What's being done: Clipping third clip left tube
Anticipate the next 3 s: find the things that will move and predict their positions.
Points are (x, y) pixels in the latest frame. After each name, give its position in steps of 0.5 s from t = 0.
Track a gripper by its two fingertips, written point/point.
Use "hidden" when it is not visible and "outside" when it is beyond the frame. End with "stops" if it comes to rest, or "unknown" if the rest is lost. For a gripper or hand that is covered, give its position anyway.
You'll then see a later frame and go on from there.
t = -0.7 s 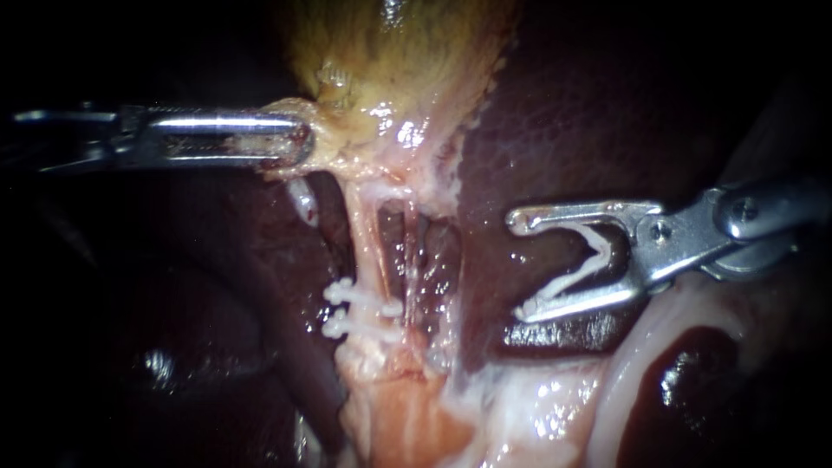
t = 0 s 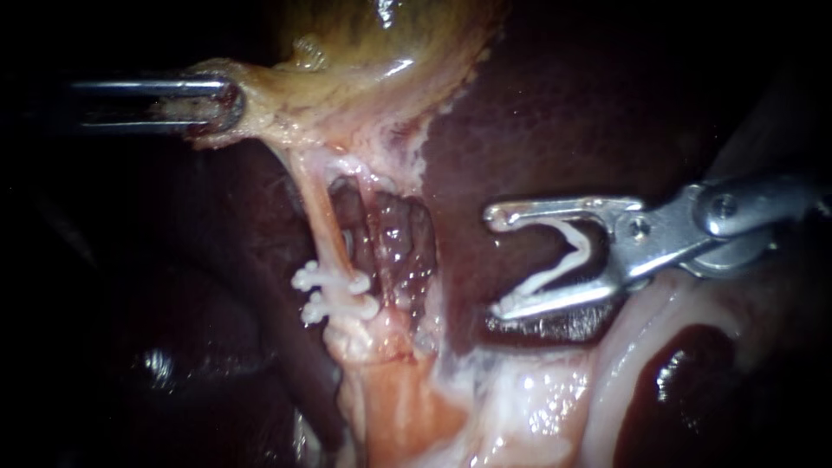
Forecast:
white surgical clip: (549, 257) (453, 253) (376, 242) (330, 228) (312, 223) (310, 220) (308, 214)
right gripper: (487, 217)/(495, 311) (401, 215)/(397, 298) (324, 209)/(317, 286) (276, 196)/(267, 270) (258, 197)/(245, 261) (254, 203)/(245, 246) (251, 207)/(248, 227)

